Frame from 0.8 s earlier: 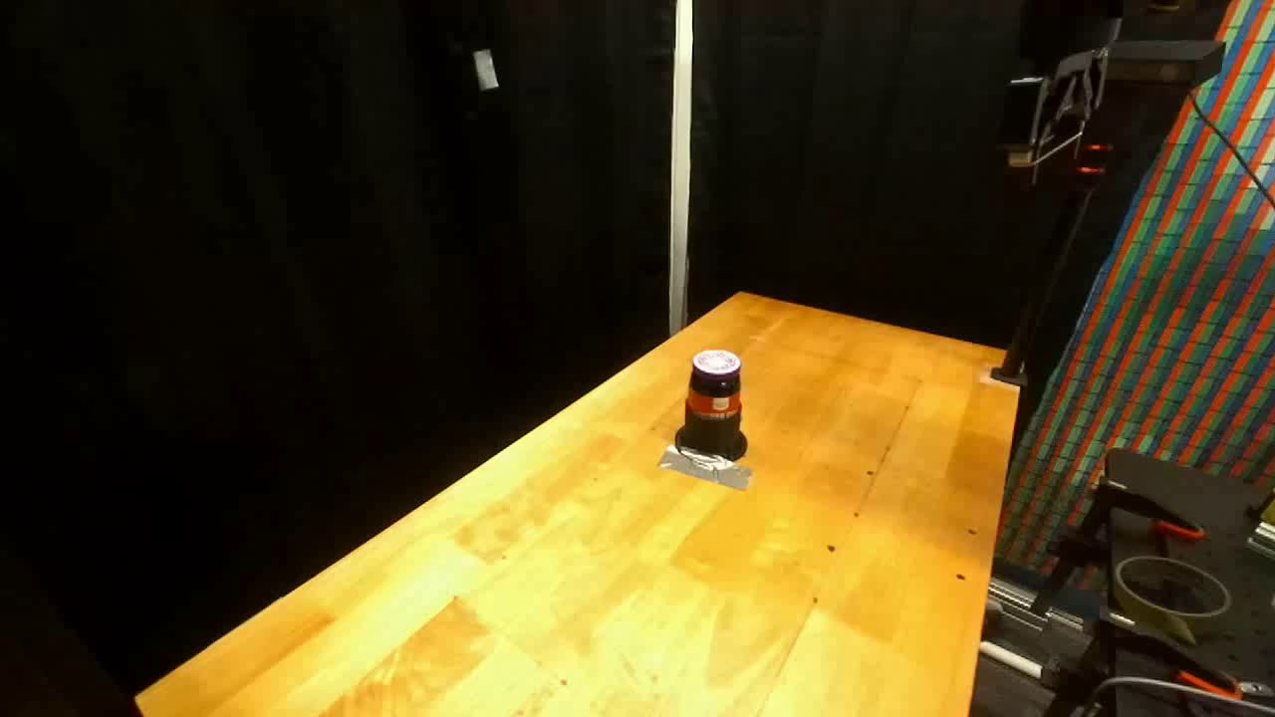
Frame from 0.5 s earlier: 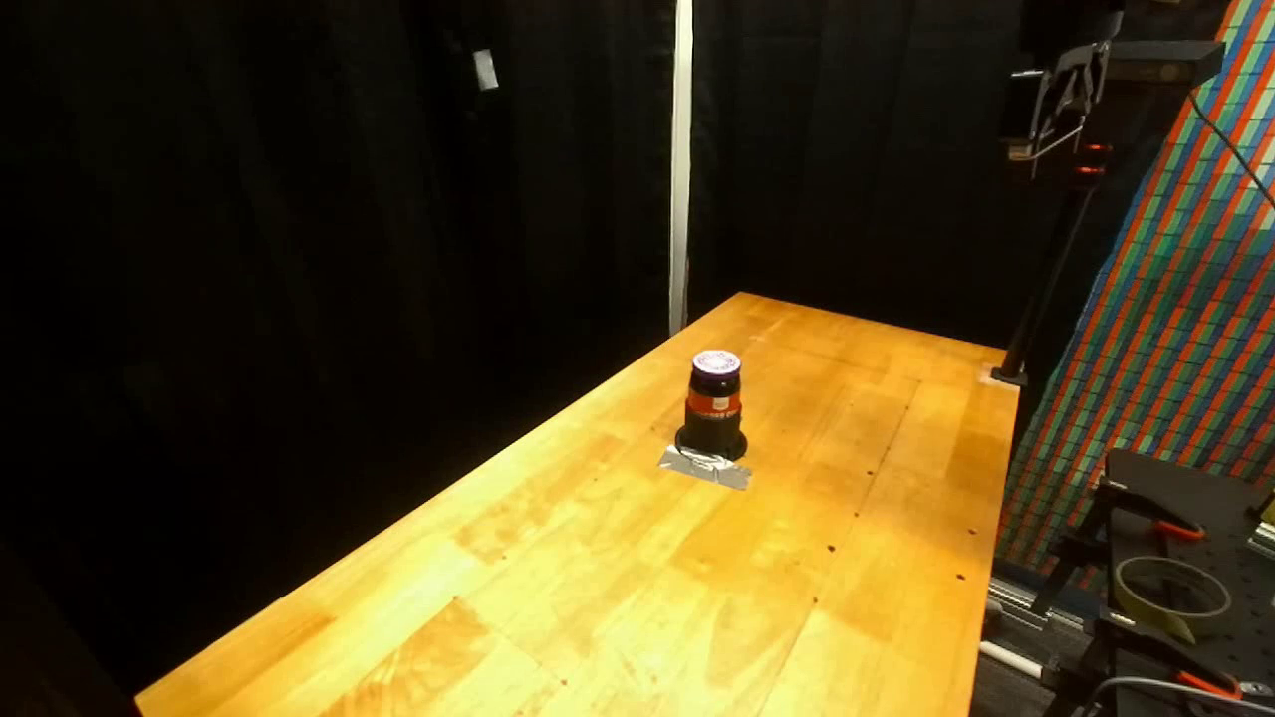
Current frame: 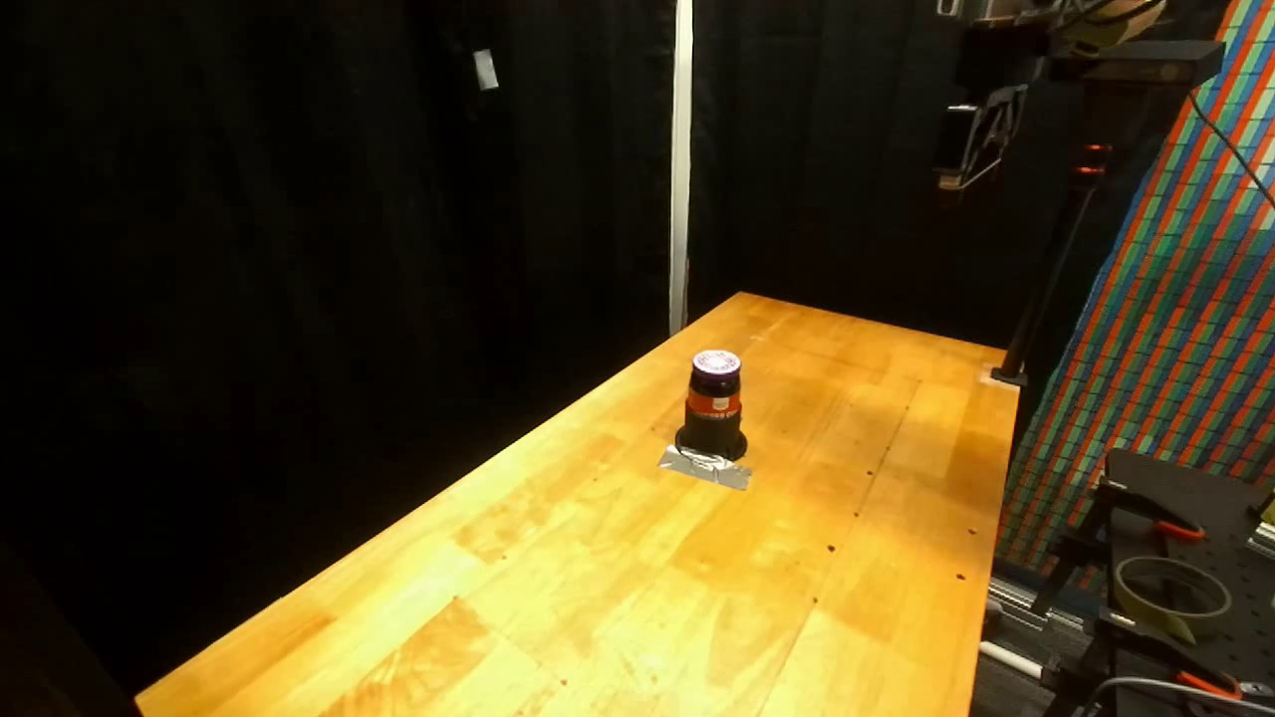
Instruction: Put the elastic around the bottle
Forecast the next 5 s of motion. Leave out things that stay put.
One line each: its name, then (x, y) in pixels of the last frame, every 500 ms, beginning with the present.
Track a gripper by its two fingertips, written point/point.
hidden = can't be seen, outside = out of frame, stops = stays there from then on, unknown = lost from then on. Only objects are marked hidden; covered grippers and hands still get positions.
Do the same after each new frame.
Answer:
thin elastic band: (964, 179) (820, 258) (755, 301) (699, 340) (695, 355) (695, 363) (699, 370) (710, 378) (721, 385) stops
gripper: (982, 180)/(951, 205) (831, 262)/(812, 284) (749, 309)/(734, 327) (714, 335)/(698, 355) (713, 349)/(697, 374) (713, 362)/(697, 388) (716, 368)/(701, 395) (730, 369)/(717, 398) (755, 379)/(744, 410) (761, 394)/(754, 412) (766, 401)/(762, 407)

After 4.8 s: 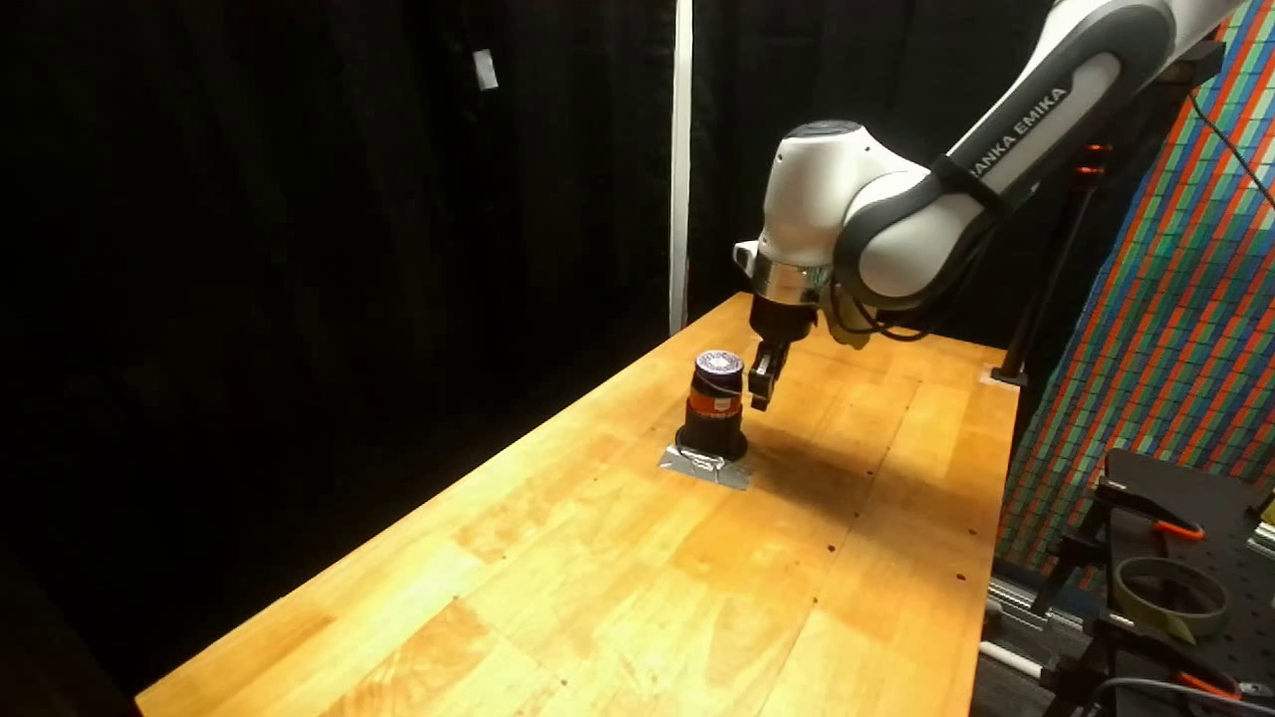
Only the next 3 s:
gripper: (762, 401)/(758, 408) (769, 392)/(764, 400) (766, 374)/(762, 381) (772, 394)/(767, 400) (775, 384)/(771, 390) (769, 368)/(763, 373) (814, 352)/(796, 375)

